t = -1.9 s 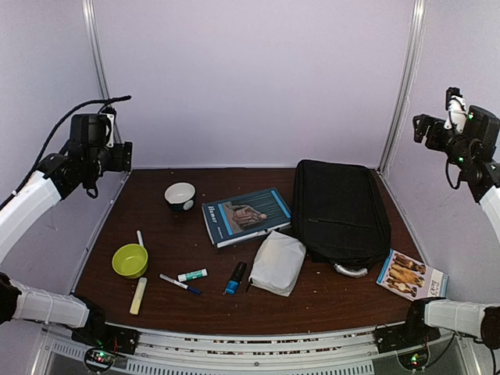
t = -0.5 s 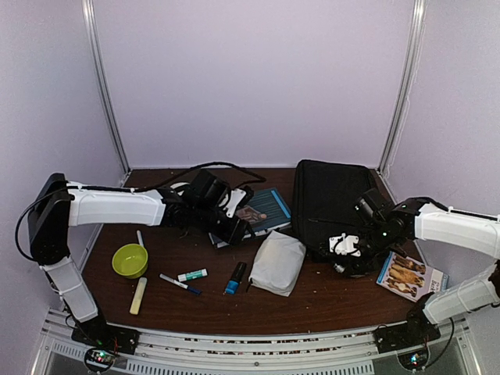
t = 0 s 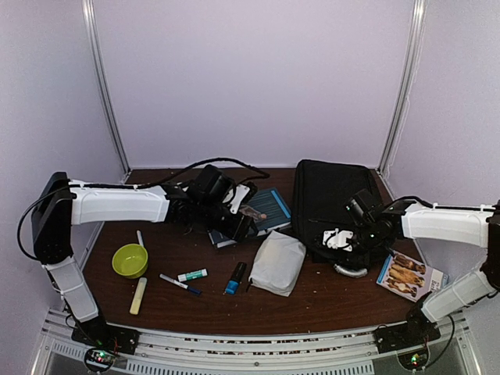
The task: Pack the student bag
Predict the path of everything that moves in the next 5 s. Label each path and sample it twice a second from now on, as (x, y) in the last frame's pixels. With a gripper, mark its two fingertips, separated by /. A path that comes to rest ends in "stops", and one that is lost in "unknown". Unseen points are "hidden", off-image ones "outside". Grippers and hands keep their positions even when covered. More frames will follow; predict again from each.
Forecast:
black backpack: (341, 215) (340, 206) stops
robot's left gripper: (243, 227)/(257, 233) (246, 224)/(260, 231) (252, 218)/(265, 224) (252, 218)/(269, 226) (258, 221)/(273, 230) (257, 222)/(272, 232) (255, 222)/(271, 231) (254, 222)/(270, 231) (254, 221)/(270, 230) stops
robot's right gripper: (341, 262)/(343, 249) (341, 233)/(341, 232) (331, 216)/(331, 214) (358, 230)/(363, 214) (407, 265)/(414, 250) (407, 301)/(410, 277) (402, 293)/(406, 277) (399, 288)/(402, 280) (393, 263)/(393, 263) (365, 259)/(367, 251) (404, 271)/(416, 256)

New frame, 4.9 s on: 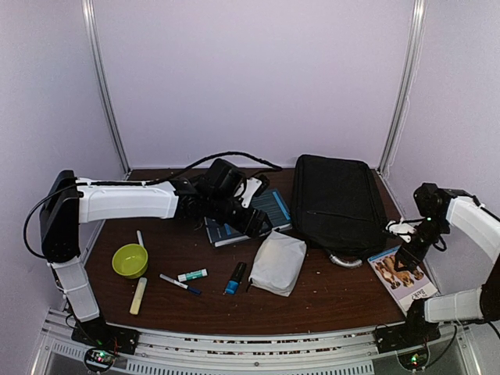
thin book with dogs on the cover: (402, 280) (402, 280) (401, 280) (375, 287) (359, 291) (359, 291) (359, 291) (359, 291) (353, 290) (349, 287) (347, 286)
robot's left gripper: (254, 219)/(271, 228) (258, 220)/(275, 229) (258, 223)/(274, 232) (261, 216)/(277, 225) (251, 234)/(265, 243) (294, 259)/(299, 279) (335, 261)/(332, 283) (340, 277)/(333, 296) (335, 287)/(329, 300) (333, 291)/(327, 304) (334, 291)/(329, 304)
robot's right gripper: (396, 269)/(406, 254) (412, 278)/(426, 265) (412, 282)/(422, 273) (395, 293)/(400, 279) (343, 283)/(342, 267) (381, 265)/(390, 254) (380, 283)/(389, 277) (373, 283)/(382, 278) (356, 278)/(364, 271) (343, 267)/(351, 262) (357, 264)/(363, 259)

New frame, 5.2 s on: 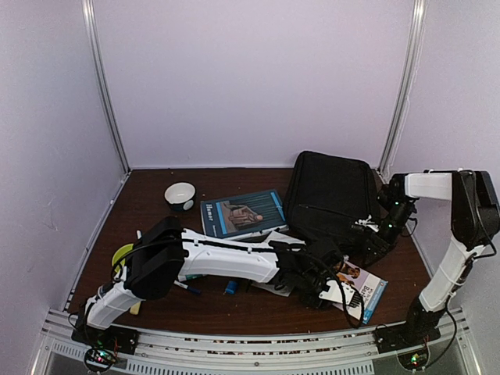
thin book with dogs on the cover: (346, 287) (345, 286) (344, 283) (349, 277) (359, 269) (354, 253) (329, 246) (318, 246) (292, 166) (290, 125) (291, 109)
robot's left gripper: (335, 291)/(329, 304) (334, 291)/(329, 304) (332, 293)/(327, 306) (334, 291)/(328, 306) (323, 261)/(317, 297) (296, 203)/(302, 228) (294, 219)/(299, 230) (297, 225)/(297, 225) (264, 157)/(264, 157) (266, 126)/(266, 126) (260, 111)/(261, 111)
robot's right gripper: (364, 268)/(372, 262) (362, 280)/(368, 275) (359, 272)/(360, 269) (355, 273)/(357, 272) (370, 264)/(370, 263) (372, 246)/(372, 244) (345, 235)/(345, 234) (335, 231)/(334, 221) (346, 179)/(352, 175) (322, 130)/(321, 139) (317, 118)/(311, 128)

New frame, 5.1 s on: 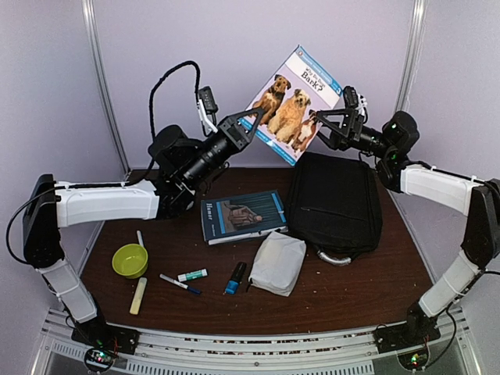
thin book with dogs on the cover: (291, 105) (295, 112) (299, 172) (296, 194) (288, 201) (275, 208) (259, 216) (255, 217) (262, 221) (280, 230) (295, 234)
robot's left gripper: (260, 111)/(261, 110) (260, 119)/(265, 113) (251, 169)/(264, 175) (266, 205)/(274, 208) (278, 205)/(279, 205) (257, 214)/(257, 214) (241, 223)/(242, 223) (238, 224)/(238, 224) (241, 229)/(241, 230) (272, 238)/(272, 238) (303, 231)/(304, 231)
robot's right gripper: (317, 114)/(310, 124) (316, 114)/(316, 114) (317, 171)/(317, 171) (314, 193)/(314, 192) (314, 192)/(314, 190) (347, 233)/(352, 218) (345, 250)/(349, 236) (344, 243)/(346, 235) (344, 220)/(344, 219) (351, 182)/(351, 182) (345, 190)/(345, 189)

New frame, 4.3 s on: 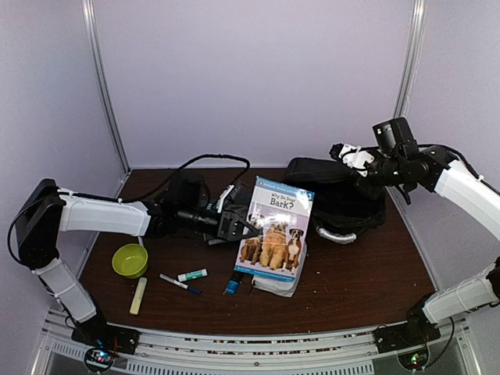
black backpack: (336, 198) (337, 205) (337, 213) (336, 219) (334, 221) (335, 221) (335, 221) (337, 220) (335, 219) (335, 218) (338, 226)
thin book with dogs on the cover: (274, 229) (290, 233) (306, 236) (307, 239) (309, 243) (310, 243) (309, 240) (309, 236) (306, 233) (312, 235) (330, 232)
robot's left gripper: (257, 234)/(257, 234) (293, 235)/(293, 234) (309, 236)/(310, 235) (292, 238)/(292, 237) (294, 238)/(294, 237) (295, 237)/(295, 236) (286, 238)/(296, 233) (250, 250)/(263, 249) (269, 253)/(280, 250) (284, 248)/(284, 248) (306, 235)/(306, 235)
robot's right gripper: (351, 178)/(351, 177) (348, 187)/(349, 187) (345, 198)/(346, 198) (348, 222)/(348, 222) (332, 255)/(337, 237) (313, 259)/(320, 235) (323, 235)/(323, 234) (328, 218)/(329, 217) (321, 210)/(321, 209) (321, 210)/(321, 209) (322, 220)/(322, 219)

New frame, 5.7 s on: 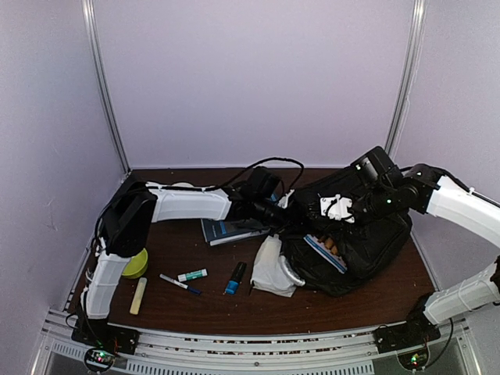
black backpack: (344, 230) (353, 233) (359, 234) stops
thick blue hardcover book: (244, 216) (244, 216) (244, 216) (244, 216) (244, 216) (242, 216) (242, 216) (243, 216) (244, 215) (242, 211) (246, 202)
robot's left gripper: (305, 235)/(316, 229) (280, 221)/(290, 219) (223, 217)/(241, 221) (183, 234)/(204, 231) (186, 234)/(206, 226) (198, 237)/(215, 229) (203, 236)/(217, 229) (204, 235)/(218, 229) (206, 235)/(218, 230) (203, 235)/(218, 229) (175, 197)/(196, 197)
robot's right gripper: (327, 230)/(327, 228) (352, 224)/(352, 223) (358, 266)/(354, 246) (287, 204)/(296, 195) (282, 207)/(293, 206) (278, 212)/(284, 212) (277, 211)/(286, 212) (279, 210)/(288, 211) (280, 210)/(284, 211) (282, 205)/(282, 205) (288, 193)/(288, 193)

